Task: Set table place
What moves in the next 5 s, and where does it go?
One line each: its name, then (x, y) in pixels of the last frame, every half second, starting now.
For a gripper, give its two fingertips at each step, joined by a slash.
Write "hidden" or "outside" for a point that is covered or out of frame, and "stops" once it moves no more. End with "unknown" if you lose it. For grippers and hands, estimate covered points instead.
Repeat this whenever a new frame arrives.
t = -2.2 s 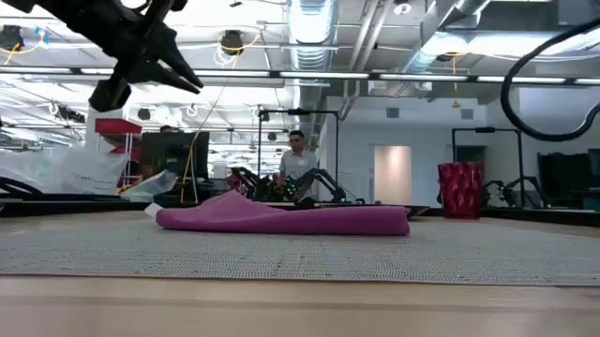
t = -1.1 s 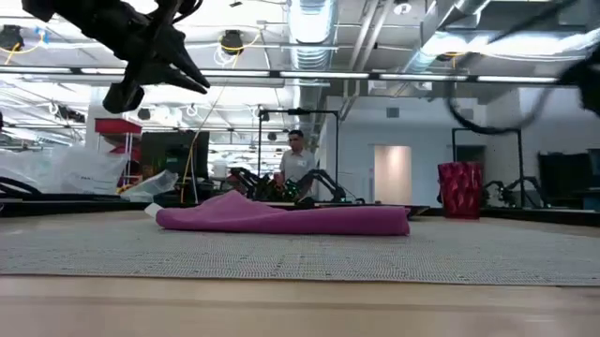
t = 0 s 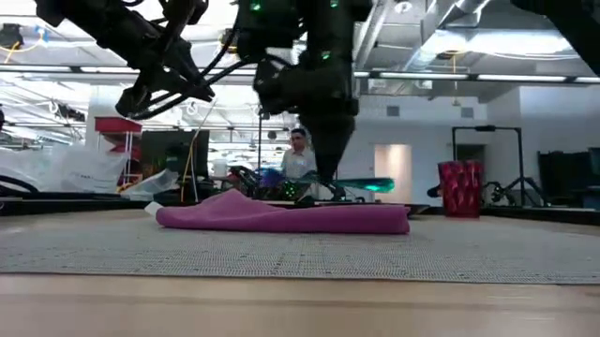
iridescent metal fork: (328, 183) (308, 204) (283, 209) (283, 209) (284, 210) (291, 210) (290, 210) stops
left gripper: (211, 101)/(215, 95) (210, 102)/(214, 97) (209, 102)/(214, 97) (209, 102)/(213, 97) (208, 102)/(212, 97) (209, 103)/(214, 97) (209, 103)/(214, 97) (212, 104)/(216, 98) (188, 119)/(195, 114) (181, 117)/(189, 115) (178, 111)/(187, 112)
right gripper: (324, 185)/(327, 183) (310, 207)/(313, 204) (291, 211)/(294, 208) (300, 212)/(302, 208) (312, 214)/(314, 210) (325, 213)/(323, 208) (326, 214)/(324, 208) (321, 213)/(320, 207) (320, 203)/(321, 199) (325, 181)/(327, 177) (332, 156)/(335, 152)

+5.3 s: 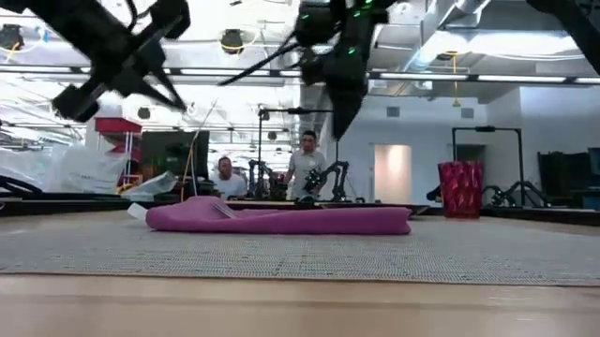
magenta cloth napkin: (275, 219) (275, 219) (275, 219) (275, 219) (275, 219) (275, 219) (284, 219) (295, 220) (306, 220) (290, 221) (192, 219)
iridescent metal fork: (286, 211) (286, 211) (286, 211) (286, 211) (286, 211) (286, 211) (292, 212) (300, 213) (308, 215) (289, 216) (201, 213)
grey woven placemat: (300, 249) (300, 249) (300, 249) (300, 249) (300, 249) (300, 249) (306, 248) (314, 247) (322, 246) (315, 252) (308, 257)
left gripper: (176, 108)/(186, 110) (208, 155)/(215, 149) (162, 194)/(188, 177) (154, 201)/(191, 189) (162, 198)/(198, 182) (169, 194)/(203, 172) (177, 198)/(210, 179) (184, 204)/(217, 191) (192, 210)/(225, 204) (183, 208)/(202, 206) (125, 208)/(137, 206)
right gripper: (337, 140)/(339, 137) (381, 92)/(385, 89) (398, 75)/(402, 73) (413, 119)/(416, 117) (442, 169)/(443, 166) (475, 217)/(473, 213) (483, 225)/(480, 221) (485, 223)/(481, 219) (486, 220)/(483, 217) (486, 223)/(482, 219) (483, 227)/(480, 224)

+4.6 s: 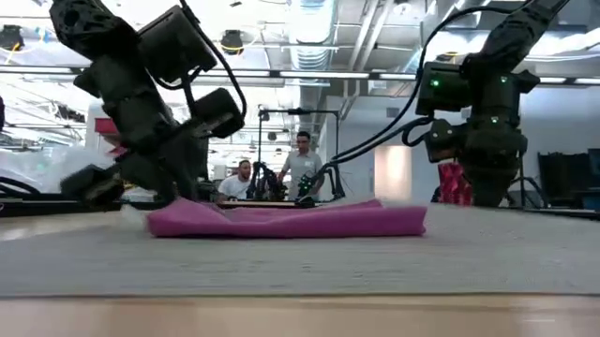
magenta cloth napkin: (285, 221) (169, 219) (180, 213) (192, 208) (199, 207) (200, 213) (200, 213) (199, 213) (196, 213) (192, 213) (190, 213)
iridescent metal fork: (284, 216) (180, 213) hidden hidden hidden hidden hidden hidden hidden hidden hidden
grey woven placemat: (313, 254) (307, 257) (304, 254) (302, 251) (300, 250) (300, 251) (300, 251) (300, 252) (300, 256) (299, 256) (297, 251)
left gripper: (181, 207)/(196, 206) (111, 208)/(122, 206) (141, 200)/(150, 198) (172, 191)/(179, 190) (192, 192)/(198, 191) (191, 199)/(203, 195) (203, 181)/(220, 175) (218, 158)/(235, 154) (191, 166)/(217, 159) (168, 167)/(193, 159) (165, 182)/(189, 172)

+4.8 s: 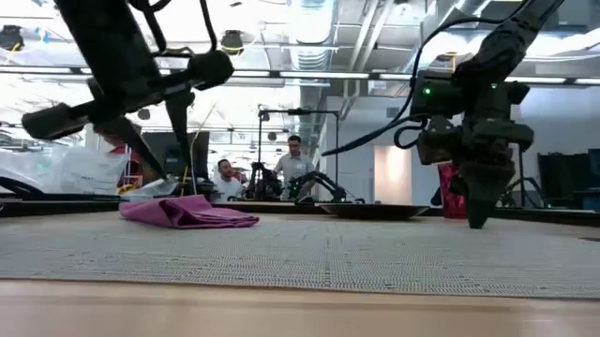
magenta cloth napkin: (186, 213) (196, 213) (197, 213) (199, 211) (199, 211) (198, 211) (185, 212) (144, 217) (101, 226) stops
iridescent metal fork: hidden hidden hidden hidden hidden hidden hidden hidden (144, 222) (131, 222) (121, 222)
left gripper: (166, 180)/(189, 169) (164, 184)/(188, 175) (162, 194)/(186, 179) (198, 203)/(218, 185) (208, 200)/(226, 185) (204, 202)/(213, 190) (168, 191)/(175, 178) (72, 180)/(91, 171) (13, 203)/(28, 204) (0, 215)/(4, 215) (12, 199)/(27, 197)

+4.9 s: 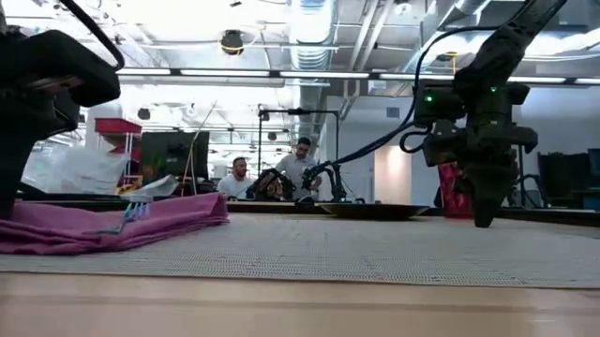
iridescent metal fork: (122, 222) (115, 223) (115, 223) (115, 223) (114, 223) (111, 224) stops
left gripper: (0, 218)/(9, 219) (58, 122)/(99, 107) (144, 172)/(170, 166) (144, 183)/(161, 178) (142, 193)/(155, 189) (136, 201)/(150, 198) (129, 209)/(146, 206) (118, 211)/(137, 209) (114, 210)/(134, 208) (123, 211)/(141, 210) (121, 207)/(139, 207)

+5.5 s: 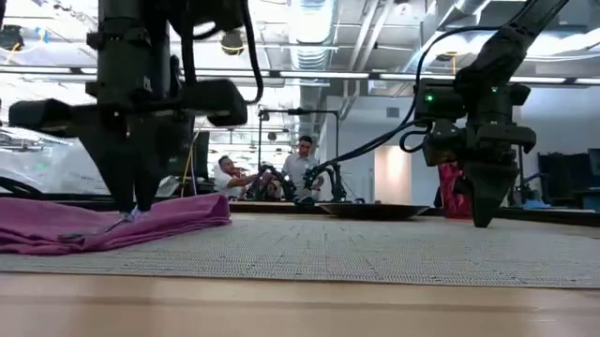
magenta cloth napkin: (101, 226) (101, 226) (101, 226) (101, 226) (101, 226) (101, 226) (101, 226) (97, 226) (90, 225) stops
iridescent metal fork: (106, 226) (107, 225) (100, 227) (85, 229) (82, 220) (90, 201) (119, 208) (124, 210) (113, 210) (105, 210) (105, 210)
left gripper: (127, 213)/(144, 211) (125, 211)/(142, 210) (119, 214)/(136, 213) (105, 221)/(123, 220) (107, 218)/(123, 217) (128, 209)/(137, 208) (142, 212)/(152, 212) (147, 213)/(162, 212) (167, 170)/(182, 168) (173, 124)/(186, 122) (151, 92)/(161, 89)
right gripper: (482, 227)/(479, 226) (482, 227)/(479, 226) (482, 227)/(479, 226) (482, 227)/(479, 226) (482, 227)/(479, 226) (482, 227)/(479, 226) (482, 227)/(479, 226) (484, 228)/(481, 226) (450, 203)/(447, 201) (462, 191)/(458, 188) (557, 208)/(549, 203)

